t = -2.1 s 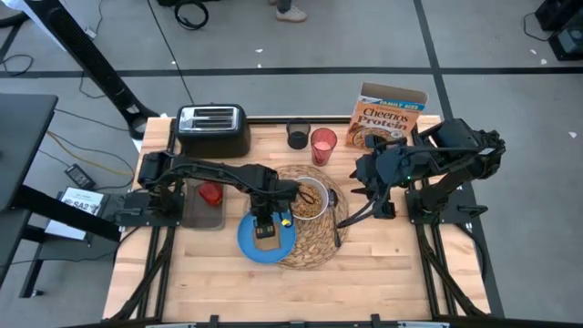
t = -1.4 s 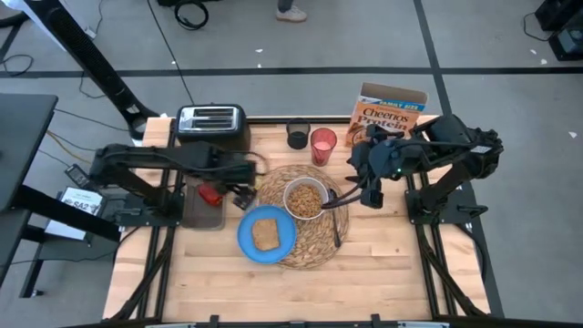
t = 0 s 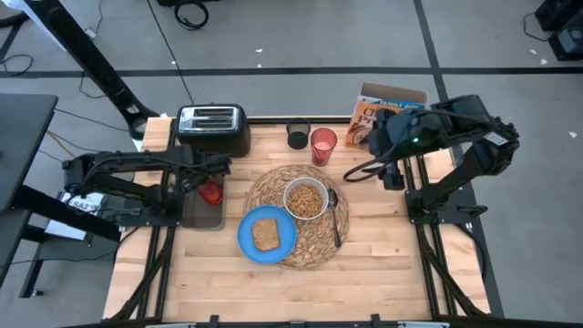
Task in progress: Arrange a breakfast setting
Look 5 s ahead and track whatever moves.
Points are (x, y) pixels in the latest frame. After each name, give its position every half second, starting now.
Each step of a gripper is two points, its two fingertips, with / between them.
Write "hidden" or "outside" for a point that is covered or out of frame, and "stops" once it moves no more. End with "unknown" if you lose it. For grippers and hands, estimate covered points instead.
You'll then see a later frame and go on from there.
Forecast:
red apple: (210, 192) (212, 193) (212, 201) (212, 202) (212, 202) (212, 198) (212, 183) (257, 165) (271, 179) (269, 180) hidden
robot's left gripper: (197, 183)/(211, 174) (204, 185)/(219, 179) (203, 189)/(218, 185) (203, 193)/(217, 187) (207, 194)/(213, 191) (211, 189)/(213, 188) (213, 172)/(214, 172) (258, 152)/(259, 152) (274, 169)/(275, 169) (269, 172)/(271, 172) (267, 177)/(269, 178)
robot's right gripper: (361, 173)/(358, 146) (371, 157)/(371, 131) (372, 147)/(374, 120) (372, 146)/(374, 120) (372, 145)/(374, 121) (372, 142)/(374, 118) (371, 141)/(373, 118) (371, 143)/(372, 120) stops

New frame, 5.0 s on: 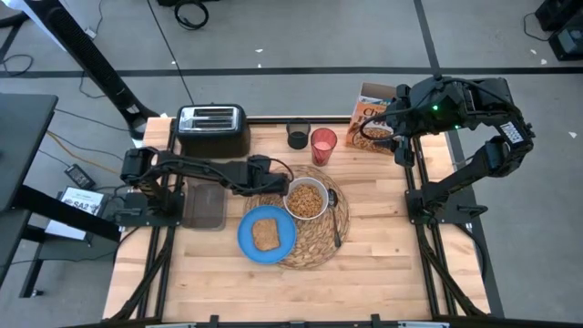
robot's left gripper: (267, 177)/(269, 178) (266, 171)/(268, 172) (267, 172)/(271, 173) (264, 169)/(274, 171) (265, 167)/(269, 174) (230, 175)/(231, 177) (224, 180)/(224, 183) (220, 187)/(220, 190) (221, 208)/(220, 211) stops
robot's right gripper: (372, 145)/(373, 123) (372, 145)/(373, 123) (372, 146)/(373, 123) (375, 135)/(376, 113) (392, 144)/(391, 142) (383, 163)/(383, 158) (380, 176)/(379, 171) (366, 181)/(366, 177) stops

